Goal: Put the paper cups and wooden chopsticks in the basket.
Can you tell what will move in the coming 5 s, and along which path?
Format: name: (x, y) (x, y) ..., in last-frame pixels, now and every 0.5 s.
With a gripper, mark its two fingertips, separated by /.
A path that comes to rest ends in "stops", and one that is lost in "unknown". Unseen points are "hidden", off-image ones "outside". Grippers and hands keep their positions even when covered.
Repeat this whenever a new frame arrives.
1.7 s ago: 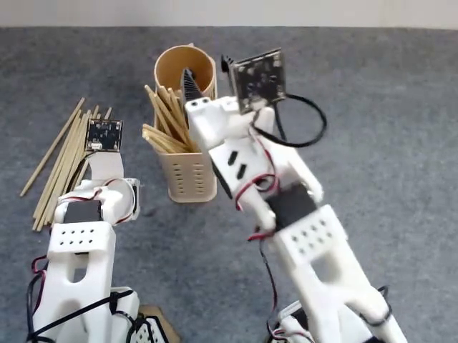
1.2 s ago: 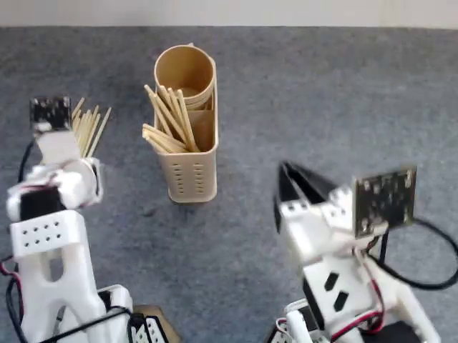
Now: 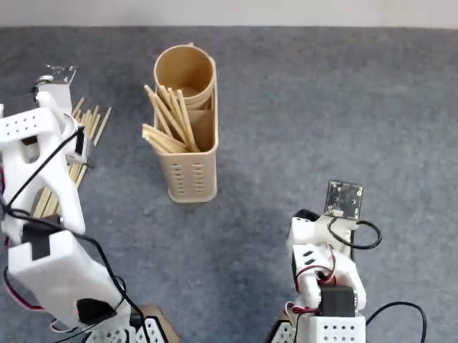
wooden chopstick: (77, 167) (77, 167) (77, 167) (77, 167) (77, 161) (77, 159) (77, 157) (80, 158) stops
wooden chopstick: (88, 160) (88, 160) (88, 160) (88, 160) (79, 167) (82, 170) (85, 172) (85, 173) stops
left gripper: (66, 164)/(93, 167) (80, 160)/(111, 164) (81, 159)/(107, 162) (80, 159)/(99, 161) (63, 152)/(74, 154) (62, 154)/(74, 157) (61, 157)/(73, 159) (64, 156)/(76, 159) (75, 157)/(93, 163) stops

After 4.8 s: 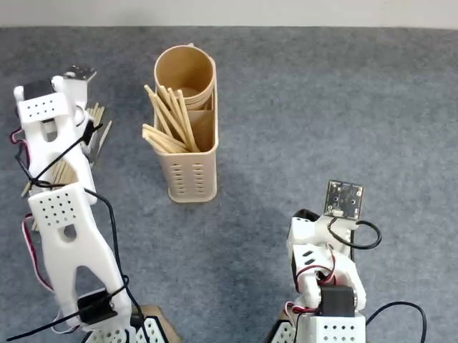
wooden chopstick: (76, 161) (76, 161) (76, 161) (75, 160) (75, 160) (75, 160) (72, 153) (67, 118) (78, 87) (113, 63) (161, 46)
wooden chopstick: (72, 161) (72, 161) (72, 161) (72, 161) (72, 161) (72, 161) (70, 152) (64, 116) (74, 86) (107, 64) (156, 49)
wooden chopstick: (79, 161) (79, 161) (79, 161) (79, 159) (79, 159) (83, 159) (89, 161) (89, 161) (89, 161) (89, 161) hidden
left gripper: (72, 159)/(93, 166) (73, 159)/(93, 165) (74, 159)/(93, 164) (67, 153)/(84, 158) (67, 154)/(84, 158) (68, 154)/(81, 158) (67, 149)/(77, 152) (61, 123)/(71, 125) (71, 99)/(81, 101) (104, 79)/(118, 82) (153, 49)/(167, 50)

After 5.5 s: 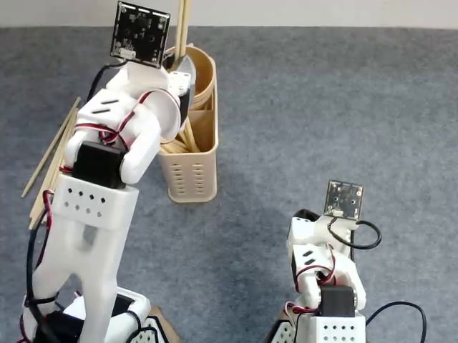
wooden chopstick: (182, 59) (211, 125) stops
wooden chopstick: (177, 59) (183, 134) stops
wooden chopstick: hidden hidden (89, 161) (89, 161) (88, 159) (70, 135) (41, 74) (118, 66) (168, 61) (180, 121) (182, 134)
wooden chopstick: hidden hidden (89, 174) (88, 173) (86, 171) (69, 149) (45, 92) (121, 80) (173, 71) (179, 126) (180, 136)
left gripper: (174, 51)/(187, 55) (138, 75)/(157, 76) (46, 127)/(66, 129) (68, 164)/(91, 173) (77, 168)/(95, 177) (62, 147)/(71, 151) (36, 94)/(47, 94) (110, 61)/(126, 59) (163, 69)/(177, 70) (167, 79)/(183, 80) (112, 120)/(128, 123)

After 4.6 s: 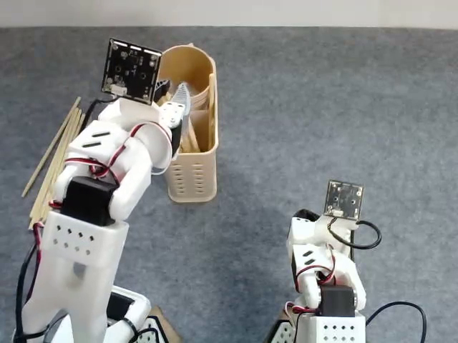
wooden chopstick: (72, 161) (72, 161) (72, 161) (71, 161) (70, 161) (70, 161) (70, 161) (69, 160) (69, 159) (69, 158) (35, 115)
wooden chopstick: (63, 167) (63, 167) (63, 167) (63, 167) (63, 165) (62, 167) (62, 167) (62, 166) (63, 165) (64, 163) (31, 120)
wooden chopstick: (52, 146) (52, 146) (52, 146) (52, 146) (48, 146) (26, 141) stops
wooden chopstick: (55, 162) (55, 162) (55, 162) (55, 162) (50, 161) (23, 154) stops
wooden chopstick: (56, 171) (56, 171) (56, 171) (56, 171) (47, 165) (4, 131) hidden hidden hidden hidden (4, 131)
wooden chopstick: (62, 163) (62, 163) (62, 163) (62, 163) (53, 158) (11, 134) stops
wooden chopstick: (58, 174) (58, 174) (58, 174) (58, 174) (49, 169) (3, 144) hidden hidden hidden hidden (3, 144)
wooden chopstick: (60, 167) (60, 167) (60, 167) (60, 167) (51, 165) (6, 152) hidden hidden hidden hidden (6, 152)
left gripper: (168, 81)/(185, 82) (98, 130)/(114, 133) (41, 172)/(58, 176) (42, 180)/(60, 186) (42, 178)/(55, 183) (21, 159)/(34, 163) (47, 171)/(67, 182) (48, 169)/(65, 177) (52, 166)/(65, 173) (56, 163)/(67, 168) (27, 135)/(37, 138)

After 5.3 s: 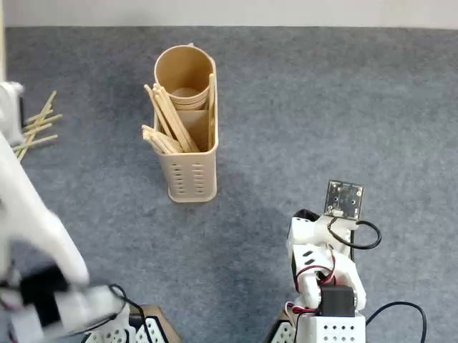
wooden chopstick: (4, 64) (121, 57) (182, 57) (167, 57) (165, 86) (177, 130) stops
wooden chopstick: (1, 70) (115, 63) (177, 63) (161, 63) (161, 91) (175, 134) stops
left gripper: (0, 107)/(10, 107) (111, 69)/(129, 69) (172, 66)/(187, 69) (157, 64)/(172, 66) (151, 63)/(171, 64) (96, 97)/(122, 98) (0, 161)/(10, 164) (0, 164)/(17, 172) (1, 169)/(27, 179) (8, 166)/(26, 175) (4, 167)/(24, 176)

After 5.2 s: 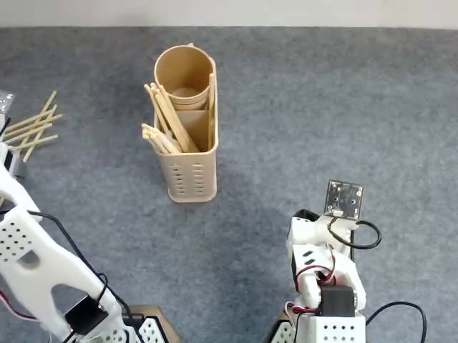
wooden chopstick: (26, 141) (26, 141) (26, 141) (26, 141) (26, 141) (31, 143) (42, 147) stops
wooden chopstick: (29, 154) (29, 154) (24, 153) (24, 153) (24, 153) (28, 154) (40, 158) stops
wooden chopstick: (4, 131) (4, 131) (4, 131) (4, 130) (4, 128) (11, 140) (27, 173) (30, 179) (30, 179) (30, 178) (32, 174)
wooden chopstick: (11, 134) (11, 134) (11, 134) (10, 133) (9, 132) (13, 144) (27, 176) (30, 184) (30, 184) (30, 183) (29, 177)
wooden chopstick: (3, 144) (3, 144) (3, 144) (3, 141) (2, 138) (3, 151) (4, 189) (4, 197) stops
wooden chopstick: (6, 152) (6, 152) (6, 152) (5, 152) (5, 152) (4, 164) (4, 194) (4, 200) stops
left gripper: (0, 169)/(23, 179) (1, 174)/(16, 182) (0, 166)/(7, 173) (0, 161)/(4, 168) (0, 156)/(1, 163) (3, 158)/(6, 164) (9, 168)/(23, 173) (2, 168)/(5, 175) (22, 173)/(35, 191) (45, 178)/(68, 202) (47, 176)/(57, 187)

